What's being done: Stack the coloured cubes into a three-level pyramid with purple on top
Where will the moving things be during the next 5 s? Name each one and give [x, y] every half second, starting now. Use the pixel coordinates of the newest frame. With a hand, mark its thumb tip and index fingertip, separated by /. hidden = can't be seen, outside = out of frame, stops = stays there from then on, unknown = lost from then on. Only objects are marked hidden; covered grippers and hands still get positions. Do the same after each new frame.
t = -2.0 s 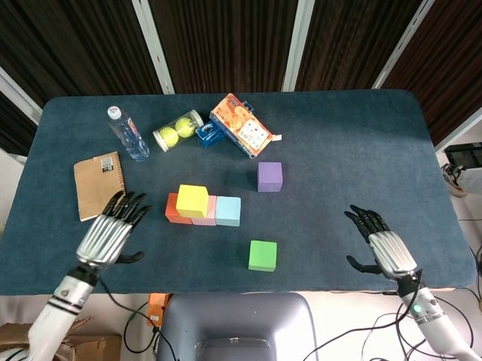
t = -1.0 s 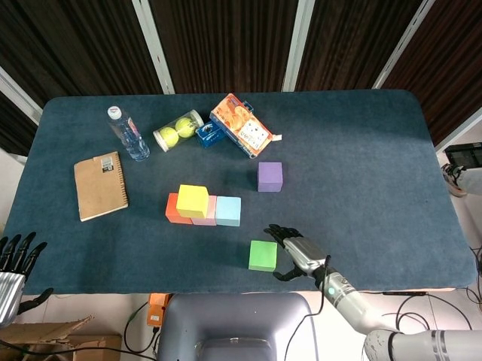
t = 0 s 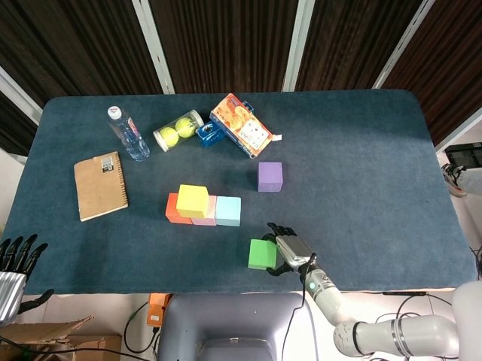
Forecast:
green cube: [262, 254] [273, 237] [262, 210] [245, 197] [233, 200] [225, 201] [219, 202] [216, 202] stops
left robot hand: [53, 290]/[47, 244] [50, 288]/[42, 243] [45, 285]/[34, 239] [42, 283]/[30, 237] stops
right robot hand: [267, 269]/[262, 238] [278, 253]/[273, 221] [266, 225]/[263, 192] [250, 212]/[247, 179] [237, 214]/[234, 181] [229, 214]/[226, 183] [224, 215]/[221, 184] [221, 215]/[218, 185] stops

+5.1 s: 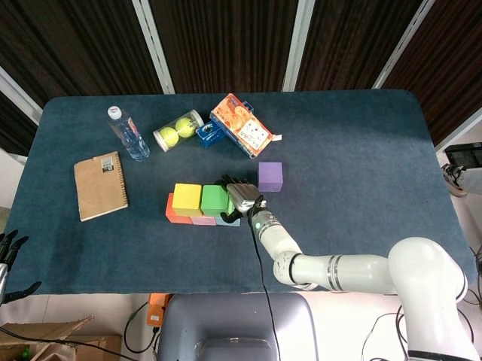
right robot hand: [221, 214]/[215, 183] [222, 214]/[216, 181] [238, 210]/[231, 174] [273, 205]/[263, 189] [257, 211]/[248, 202] [247, 215]/[237, 203] [242, 215]/[232, 201] [239, 216]/[228, 201] [237, 217]/[227, 201] [254, 211]/[248, 186] [275, 196]/[276, 162]

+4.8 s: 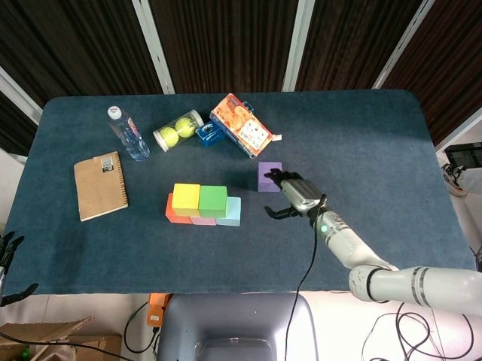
purple cube: [270, 177] [270, 177] [270, 177] [270, 177] [270, 178] [273, 173] [262, 171] [230, 176] [212, 184] [209, 189] [205, 191]
left robot hand: [37, 284]/[23, 237] [43, 281]/[32, 234] [41, 280]/[28, 234] [40, 281]/[28, 235] [40, 281]/[27, 235] [39, 284]/[27, 237] [38, 291]/[24, 245] [31, 294]/[16, 249] [27, 294]/[10, 248] [28, 293]/[10, 248] [24, 295]/[5, 251]
right robot hand: [266, 207]/[264, 175] [288, 180]/[293, 143] [273, 186]/[278, 151] [268, 188]/[273, 157] [270, 187]/[273, 160] [275, 184]/[275, 157] [265, 184]/[267, 153] [233, 190]/[238, 157] [213, 197]/[219, 166] [210, 202]/[215, 170] [206, 203]/[211, 172]

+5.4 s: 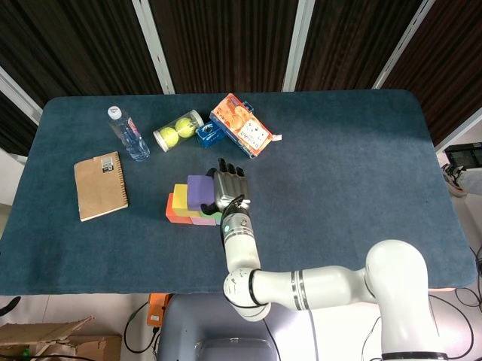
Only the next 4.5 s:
left robot hand: [20, 297]/[0, 254] [19, 298]/[0, 255] [20, 298]/[0, 255] [20, 299]/[0, 255] [20, 299]/[0, 255] [19, 299]/[0, 255] [18, 299]/[0, 256] [17, 299]/[0, 256] [20, 299]/[1, 255] [33, 297]/[7, 251]
right robot hand: [202, 205]/[207, 174] [202, 207]/[209, 165] [203, 205]/[206, 172] [202, 203]/[206, 172] [200, 202]/[206, 171] [200, 203]/[205, 172] [199, 205]/[205, 170] [210, 207]/[216, 163] [283, 217]/[280, 169] [378, 253]/[380, 209]

